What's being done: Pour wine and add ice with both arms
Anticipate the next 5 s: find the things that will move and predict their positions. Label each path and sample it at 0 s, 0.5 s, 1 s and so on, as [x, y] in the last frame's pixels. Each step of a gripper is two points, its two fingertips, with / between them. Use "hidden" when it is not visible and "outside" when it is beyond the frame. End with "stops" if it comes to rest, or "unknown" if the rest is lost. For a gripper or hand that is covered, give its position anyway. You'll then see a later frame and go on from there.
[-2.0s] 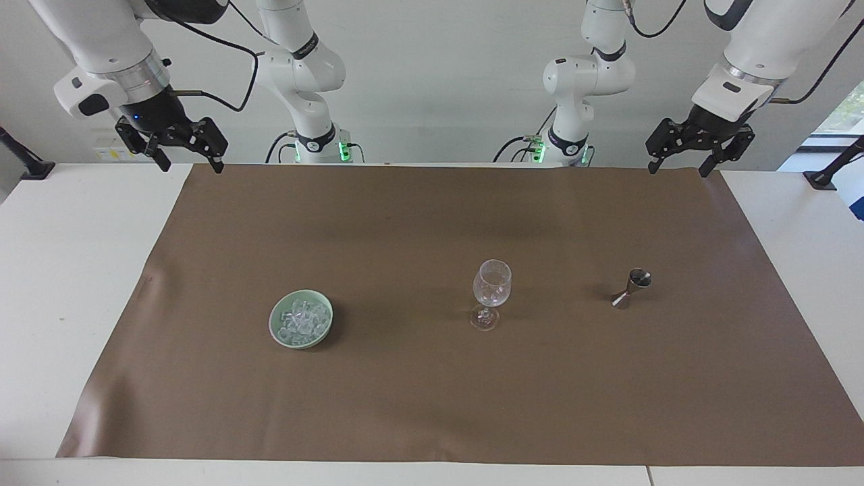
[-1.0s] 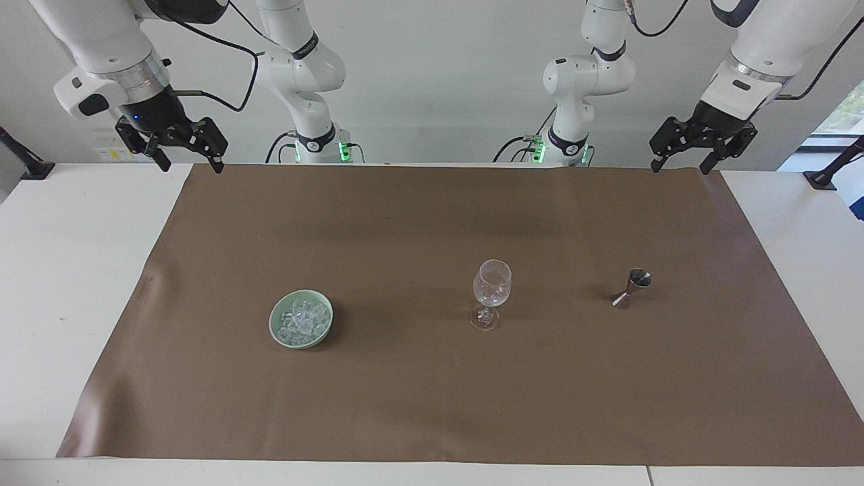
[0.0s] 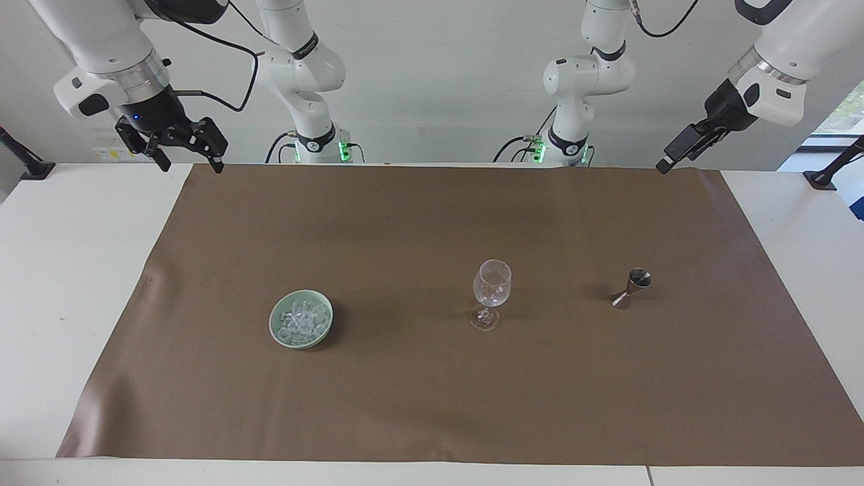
robot's left gripper: [665, 168]/[691, 156] [677, 177]/[695, 162] [706, 206]/[706, 184] [707, 220]/[696, 194] [707, 234]/[689, 206] [707, 248]/[685, 218] [698, 265]/[674, 234] [678, 280]/[654, 248] [672, 292]/[647, 261] [662, 300]/[637, 269] [653, 304]/[628, 274]

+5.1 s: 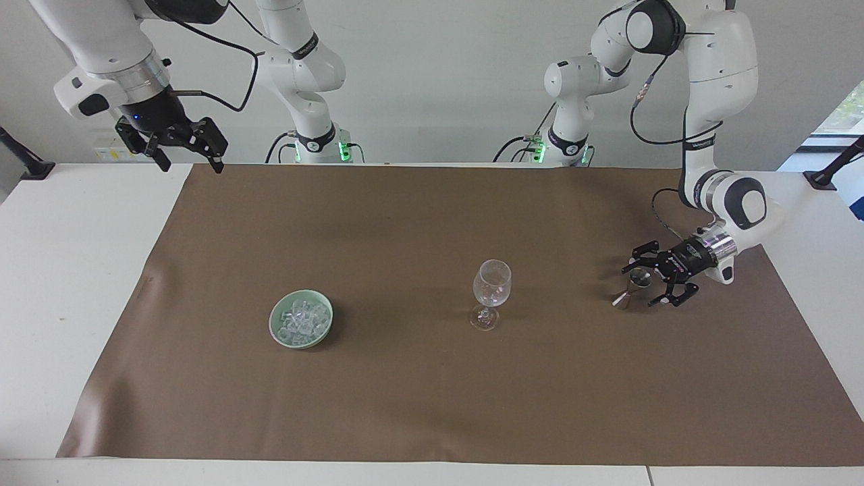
robot's left gripper: [652, 305]/[627, 274] [646, 308]/[621, 278] [644, 308]/[619, 279] [640, 307]/[619, 283] [635, 305]/[620, 286] [635, 304]/[620, 287] [634, 303]/[621, 289] [631, 301]/[623, 291] stops

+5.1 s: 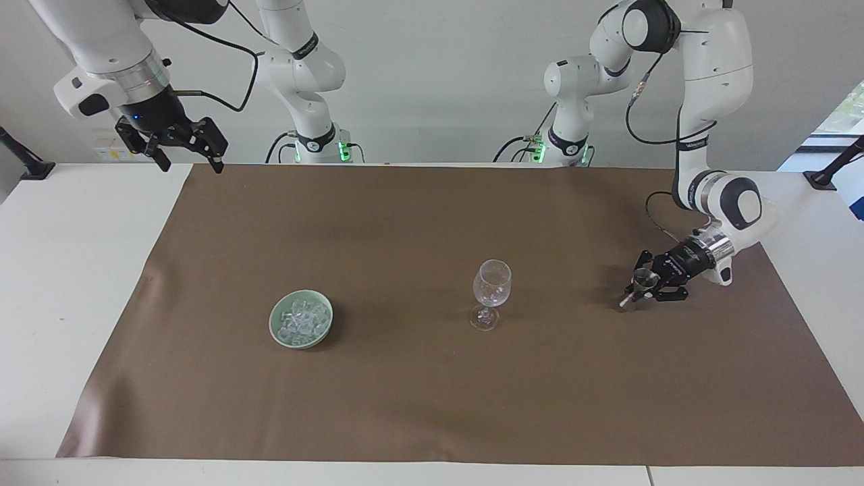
metal jigger: [637, 289] [638, 282] [628, 277] [612, 275] [598, 272] [583, 269] [558, 270] [546, 269] [538, 269] stops
robot's left gripper: [636, 301]/[629, 293] [638, 295]/[631, 287] [626, 288]/[620, 280] [611, 288]/[605, 280] [596, 286]/[590, 278] [582, 283]/[575, 275] [557, 285]/[551, 277] [547, 285]/[541, 277] [538, 284]/[531, 277] stops

